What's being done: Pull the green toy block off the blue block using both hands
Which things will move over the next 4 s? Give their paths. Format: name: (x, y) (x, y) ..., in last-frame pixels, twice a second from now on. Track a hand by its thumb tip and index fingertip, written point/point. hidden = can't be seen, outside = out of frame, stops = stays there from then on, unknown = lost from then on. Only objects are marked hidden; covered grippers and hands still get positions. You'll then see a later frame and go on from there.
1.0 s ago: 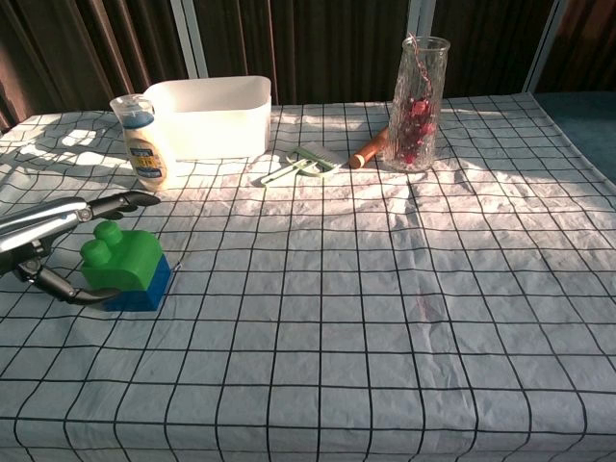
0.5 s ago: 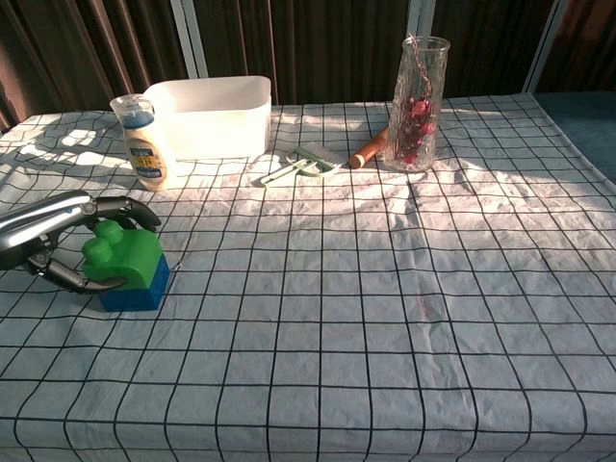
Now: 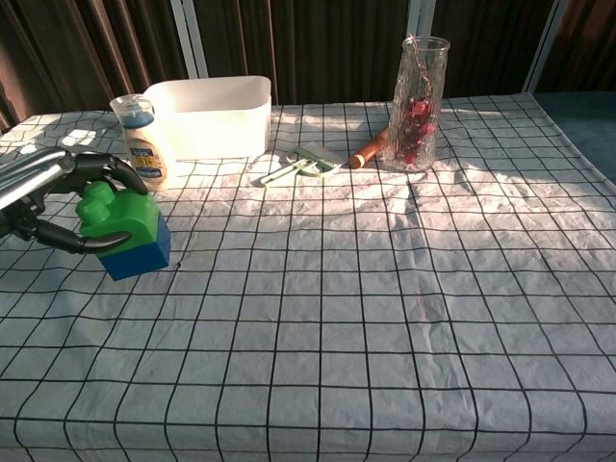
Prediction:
green toy block: (118, 218) (141, 168) (192, 155) (209, 149) (218, 143) (213, 131) (171, 115) (145, 183) (142, 243)
blue toy block: (134, 246) (173, 195) (221, 183) (239, 179) (248, 175) (251, 167) (301, 168) (410, 195) (461, 211)
left robot hand: (130, 235)/(147, 193) (144, 172)/(164, 128) (198, 162)/(215, 115) (215, 156)/(233, 106) (226, 152)/(244, 101) (221, 139)/(239, 88) (178, 122)/(196, 74) (153, 190)/(168, 151) (153, 251)/(165, 192)
right robot hand: outside (597, 191)/(527, 93) (380, 147)/(335, 95) (309, 180)/(283, 113) (269, 195)/(263, 122) (262, 188)/(264, 119) (314, 190)/(306, 124) (424, 215)/(402, 161) (480, 229)/(441, 174)

